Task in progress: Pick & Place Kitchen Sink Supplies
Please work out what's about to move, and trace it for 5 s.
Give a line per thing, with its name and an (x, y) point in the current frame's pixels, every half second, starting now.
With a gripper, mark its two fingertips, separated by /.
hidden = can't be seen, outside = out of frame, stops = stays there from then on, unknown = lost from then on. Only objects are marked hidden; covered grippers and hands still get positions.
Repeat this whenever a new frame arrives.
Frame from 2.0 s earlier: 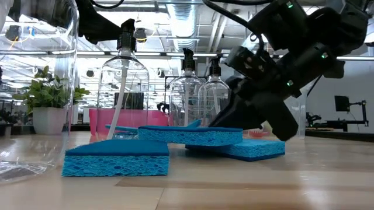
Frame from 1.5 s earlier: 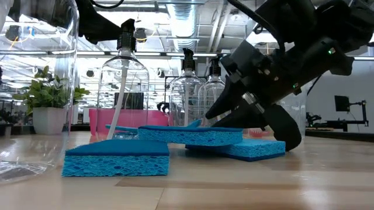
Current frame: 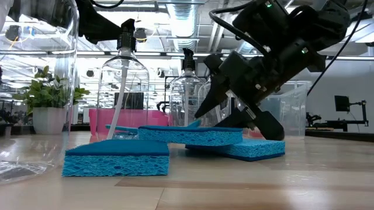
blue dish brush: (159, 128) (158, 128) (157, 128) (157, 127) (159, 126) (159, 123) (161, 117) (171, 85) (192, 22) hidden hidden
blue sponge: (236, 149) (234, 149) (233, 149) (232, 149) (230, 149) (225, 150) (222, 150) stops
robot's right gripper: (205, 136)/(196, 120) (203, 135)/(192, 119) (195, 160)/(183, 143) (187, 150)/(176, 133) (185, 146)/(181, 140) (183, 138)/(181, 135) (179, 125)/(178, 123) (180, 97)/(180, 95) (198, 30)/(198, 28) (241, 5)/(242, 4) (249, 27)/(250, 27)

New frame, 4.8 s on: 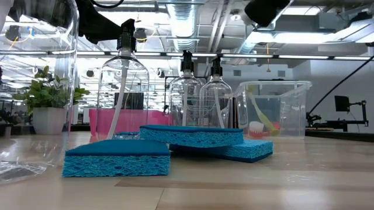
blue dish brush: hidden (257, 57) (270, 76) (273, 100) (264, 116) stops
robot's left gripper: (125, 36)/(122, 32) (125, 36)/(122, 32) (125, 36)/(123, 32) (125, 36)/(123, 32) (125, 36)/(123, 32) (125, 36)/(123, 32) (133, 43)/(129, 37) (112, 33)/(104, 22) (122, 29)/(113, 21) (121, 28)/(113, 20) (124, 34)/(117, 28)
robot's right gripper: (253, 16)/(254, 15) (260, 45)/(261, 45) (268, 64)/(270, 64) (265, 71)/(270, 68) (264, 65)/(270, 62) (283, 46)/(286, 45) (320, 61)/(316, 59) (333, 2)/(317, 7) (254, 54)/(254, 57) (258, 74)/(256, 77) (242, 73)/(243, 75)

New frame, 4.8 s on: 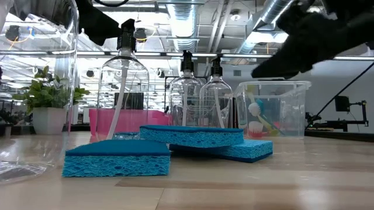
clear spray bottle: (216, 99) (216, 99) (216, 99) (217, 99) (221, 99) (226, 99) (225, 97) (225, 89) (219, 61) (209, 50) (205, 89)
robot's right gripper: (252, 74)/(251, 76) (237, 73)/(239, 77) (230, 62)/(232, 66) (211, 72)/(215, 73) (205, 73)/(211, 73) (207, 74)/(210, 74) (205, 68)/(208, 69) (199, 55)/(200, 56) (194, 31)/(195, 32) (192, 23)/(194, 24) (192, 65)/(194, 65)

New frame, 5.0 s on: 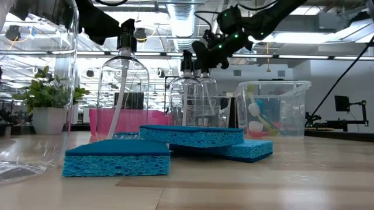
clear spray bottle: (205, 89) (203, 91) (204, 101) (206, 106) stops
robot's right gripper: (192, 65)/(194, 65) (190, 68)/(192, 69) (190, 77)/(193, 77) (191, 81)/(195, 82) (190, 84)/(198, 86) (187, 84)/(195, 85) (191, 79)/(198, 80) (199, 57)/(205, 59) (198, 25)/(197, 30) (201, 18)/(200, 22) (232, 38)/(231, 39)

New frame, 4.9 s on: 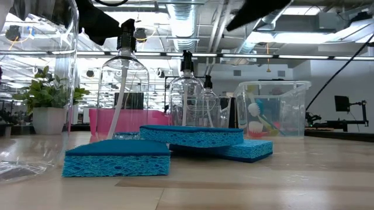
robot's right gripper: (227, 32)/(225, 34) (248, 32)/(246, 35) (234, 50)/(234, 54) (199, 58)/(203, 63) (187, 61)/(192, 66) (186, 57)/(190, 62) (186, 55)/(189, 62) (187, 57)/(189, 63) (189, 56)/(188, 62) (181, 62)/(181, 67) (162, 69)/(165, 73)

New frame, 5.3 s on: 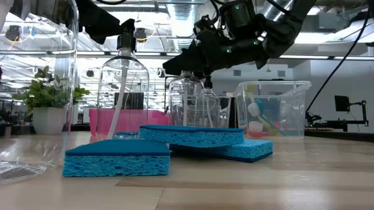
clear spray bottle: (187, 97) (187, 97) (190, 94) (200, 79) (207, 62) (210, 62) (205, 86) (202, 103) (205, 110) stops
robot's right gripper: (164, 67)/(166, 71) (165, 71)/(167, 74) (168, 69)/(169, 71) (179, 42)/(179, 45) (192, 15)/(192, 19) (199, 28)/(201, 30) (192, 54)/(194, 56) (193, 60)/(194, 60) (190, 53)/(191, 53) (197, 44)/(198, 45) (197, 23)/(197, 26)

